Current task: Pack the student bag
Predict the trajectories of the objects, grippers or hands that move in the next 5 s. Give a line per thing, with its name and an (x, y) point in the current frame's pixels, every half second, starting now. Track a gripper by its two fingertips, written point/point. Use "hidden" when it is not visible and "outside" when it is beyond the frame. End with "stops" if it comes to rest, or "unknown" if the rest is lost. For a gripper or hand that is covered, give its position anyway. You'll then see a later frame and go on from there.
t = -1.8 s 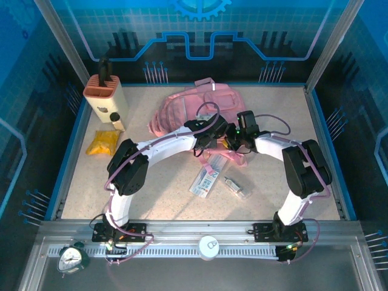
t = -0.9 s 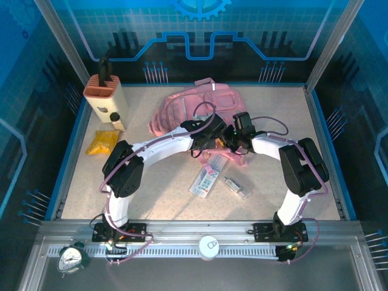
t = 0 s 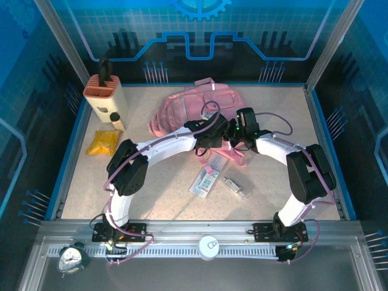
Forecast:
pink backpack: (198, 115) (198, 115) (198, 115) (198, 115) (198, 115) (199, 115) (193, 120) (188, 124) stops
robot's left gripper: (207, 140)/(216, 140) (206, 138)/(214, 139) (207, 136)/(213, 137) (209, 136)/(211, 136) (210, 137)/(210, 137) (198, 139)/(198, 139) (191, 140)/(191, 140) (200, 141)/(201, 141) (199, 143)/(199, 143) (167, 147)/(168, 147) (191, 145)/(191, 145)
robot's right gripper: (219, 131)/(219, 131) (218, 131)/(219, 131) (218, 130)/(219, 130) (219, 130)/(219, 130) (219, 131)/(219, 131) (221, 131)/(221, 131) (223, 118)/(223, 118) (215, 118)/(222, 125) (203, 134)/(204, 134) (214, 129)/(214, 129) (216, 117)/(224, 123)

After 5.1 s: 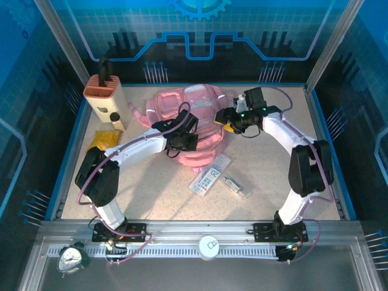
long clear stationery case with label: (210, 175) (210, 175) (211, 173) (212, 173) (212, 173) (212, 173) (212, 173) (213, 174) (218, 174) stops
small clear compass case: (236, 187) (236, 187) (236, 187) (237, 188) (237, 188) (237, 188) (237, 188) (239, 187) (245, 183) stops
robot's left gripper: (191, 145)/(191, 145) (191, 145)/(191, 145) (175, 150)/(175, 150) (161, 135)/(161, 135) (155, 135)/(161, 134) (178, 157)/(186, 156) (191, 178)/(198, 178) (190, 176)/(199, 177) (204, 184)/(212, 185) (201, 180)/(206, 180) (201, 181)/(205, 181)
robot's right gripper: (215, 121)/(223, 127) (198, 135)/(203, 140) (204, 133)/(204, 134) (206, 131)/(206, 131) (206, 133)/(210, 135) (217, 154)/(226, 158) (211, 184)/(221, 187) (210, 177)/(219, 181) (224, 172)/(234, 177) (217, 181)/(226, 185) (218, 181)/(226, 185)

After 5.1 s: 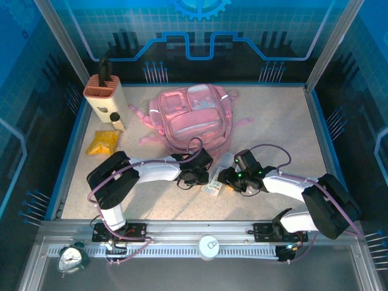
pink backpack: (193, 124) (193, 124) (193, 124) (193, 124) (193, 124) (192, 124) (191, 124) (190, 128) (189, 134) stops
long clear stationery case with label: (218, 174) (217, 172) (218, 172) (228, 164) (239, 151) (239, 149) (238, 147) (226, 144) (204, 135) (198, 125) hidden
robot's left gripper: (201, 181)/(205, 181) (202, 181)/(205, 181) (202, 181)/(205, 181) (198, 174)/(206, 174) (193, 135)/(206, 139) (200, 128)/(210, 136) (201, 129)/(203, 131) (194, 115)/(195, 115) (194, 116)/(194, 116) (196, 116)/(196, 116) (199, 127)/(202, 127)
robot's right gripper: (218, 180)/(225, 185) (217, 179)/(223, 183) (215, 177)/(217, 178) (229, 174)/(230, 174) (241, 156)/(242, 157) (244, 151)/(245, 152) (244, 151)/(244, 151) (232, 155)/(232, 155) (204, 137)/(205, 138) (202, 133)/(208, 136) (217, 142)/(226, 143)

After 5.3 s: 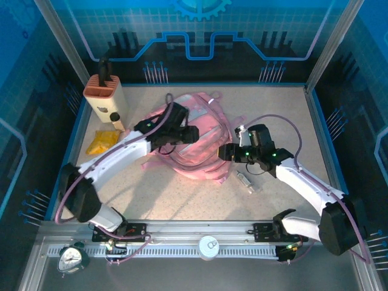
pink backpack: (189, 135) (188, 134) (188, 134) (187, 134) (189, 128) (193, 126) (195, 127) stops
robot's left gripper: (186, 136)/(195, 135) (160, 148)/(168, 143) (163, 151)/(168, 147) (168, 149)/(168, 149) (176, 145)/(176, 144) (185, 145)/(185, 145) (188, 146)/(188, 146) stops
robot's right gripper: (218, 152)/(228, 153) (205, 170)/(216, 170) (203, 170)/(213, 171) (202, 169)/(213, 170) (210, 140)/(223, 144) (216, 136)/(234, 138) (194, 158)/(204, 157) (194, 157)/(200, 157) (194, 153)/(200, 153) (193, 153)/(198, 154) (197, 152)/(198, 153)

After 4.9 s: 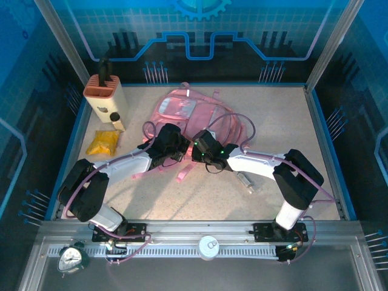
pink backpack: (196, 127) (198, 127) (198, 127) (198, 127) (199, 127) (201, 127) (203, 126) stops
robot's left gripper: (189, 144)/(189, 144) (189, 144)/(189, 144) (189, 144)/(189, 144) (190, 143)/(190, 143) (189, 143)/(189, 143) (189, 143)/(189, 143) (188, 141)/(188, 141) (184, 134)/(184, 134) (186, 155)/(190, 149) (189, 155)/(192, 150) (193, 152)/(195, 148)
robot's right gripper: (196, 152)/(198, 152) (204, 153)/(204, 153) (200, 156)/(204, 155) (205, 152)/(206, 152) (219, 153)/(219, 153) (214, 154)/(218, 152) (217, 152)/(218, 152) (202, 160)/(203, 160) stops

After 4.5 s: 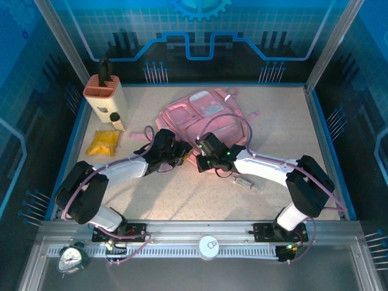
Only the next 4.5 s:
robot's left gripper: (188, 154)/(192, 149) (193, 153)/(195, 149) (191, 149)/(191, 148) (186, 146)/(186, 146) (186, 146)/(186, 146) (181, 140)/(181, 140) (171, 135)/(175, 130) (184, 151)/(190, 142) (190, 159)/(195, 149) (192, 152)/(193, 151)
robot's right gripper: (200, 161)/(200, 161) (200, 161)/(200, 161) (204, 161)/(204, 161) (214, 158)/(215, 158) (212, 159)/(213, 159) (227, 150)/(227, 150) (205, 160)/(205, 160) stops

